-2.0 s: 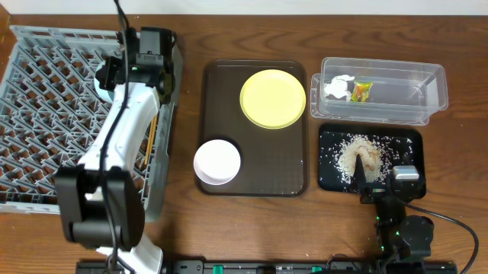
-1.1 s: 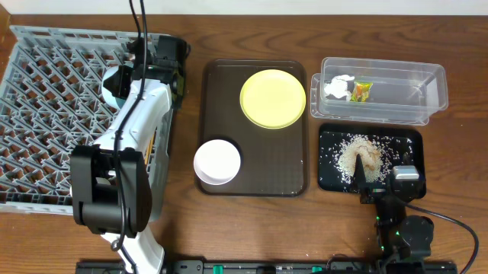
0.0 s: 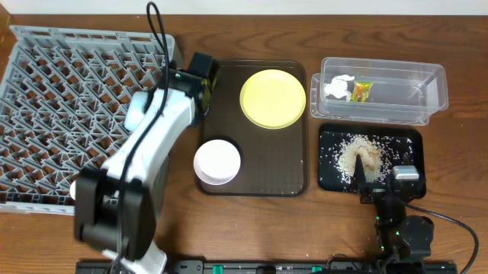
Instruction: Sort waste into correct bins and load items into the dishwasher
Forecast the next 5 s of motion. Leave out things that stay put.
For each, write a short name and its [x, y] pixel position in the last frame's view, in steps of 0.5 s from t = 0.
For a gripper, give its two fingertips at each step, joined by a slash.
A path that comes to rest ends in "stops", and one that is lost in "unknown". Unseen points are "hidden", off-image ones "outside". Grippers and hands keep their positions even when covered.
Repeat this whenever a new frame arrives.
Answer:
pale pink bowl: [217, 162] [217, 162] [217, 162] hidden hidden hidden hidden [89, 105] [104, 109] hidden [120, 123]
left gripper: [143, 110]/[149, 115] [173, 137]/[181, 139] [203, 164]/[212, 164] [169, 136]/[178, 138] [135, 108]/[143, 111] [105, 87]/[113, 92] [89, 95]/[96, 101] [73, 103]/[79, 109] [77, 112]/[85, 118] [107, 109]/[121, 117] [214, 96]/[217, 107]

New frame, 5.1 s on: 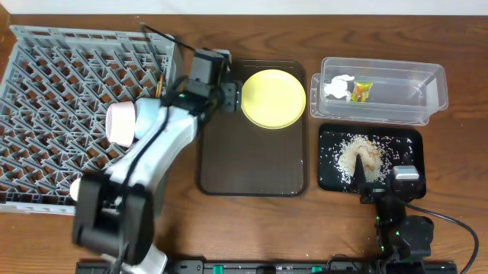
yellow plate: [273, 99] [269, 110] [248, 109] [156, 74] [84, 80] [67, 85] [67, 86] [63, 87] [60, 87] [75, 95] [80, 98]
left gripper: [239, 93]/[239, 104] [240, 102]/[240, 112] [227, 101]/[229, 109] [148, 69]/[155, 73] [71, 74]/[80, 77] [54, 78]/[63, 81] [53, 80]/[61, 83] [50, 79]/[59, 82] [48, 79]/[57, 82] [48, 81]/[62, 84] [69, 89]/[102, 93]

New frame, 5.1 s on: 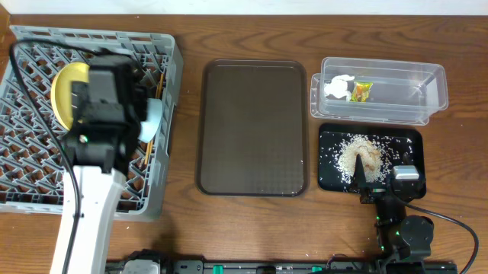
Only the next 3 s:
left gripper: [75, 91]/[111, 94] [85, 100]/[127, 104] [95, 109]/[144, 114] [114, 139]/[162, 138] [133, 154]/[175, 152] stops

